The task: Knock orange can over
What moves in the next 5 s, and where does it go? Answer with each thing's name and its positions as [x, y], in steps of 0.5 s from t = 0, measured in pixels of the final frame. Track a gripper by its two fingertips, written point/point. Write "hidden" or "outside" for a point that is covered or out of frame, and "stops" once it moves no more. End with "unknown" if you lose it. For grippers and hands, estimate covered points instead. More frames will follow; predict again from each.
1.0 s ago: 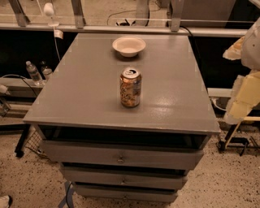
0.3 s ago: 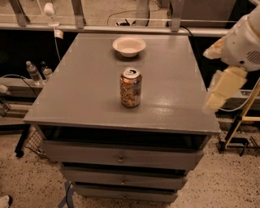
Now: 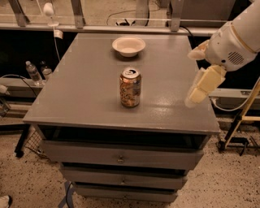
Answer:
orange soda can: [130, 88] [130, 88] [130, 88] [130, 88] [130, 88] [130, 88] [130, 89] [129, 89] [137, 83] [144, 75] [150, 75]
robot gripper: [188, 104]/[189, 56] [167, 99]/[171, 59] [152, 98]/[158, 63] [145, 99]/[150, 64] [137, 99]/[142, 65] [131, 99]/[136, 66] [127, 95]/[133, 69] [123, 91]/[131, 72] [130, 84]/[137, 67] [135, 79]/[141, 62] [141, 81]/[143, 64]

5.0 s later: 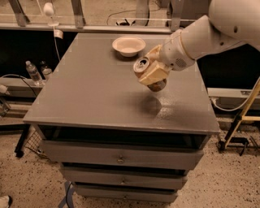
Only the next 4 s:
orange soda can: [150, 75] [148, 82] [143, 89] [138, 94] [138, 94] [139, 97] [143, 106] stops
robot gripper: [141, 81]/[143, 64] [139, 93]/[139, 74] [136, 102]/[134, 81] [134, 108]/[130, 87] [134, 109]/[130, 87] [137, 112]/[126, 84] [145, 119]/[118, 75] [152, 121]/[124, 75] [161, 123]/[134, 78]

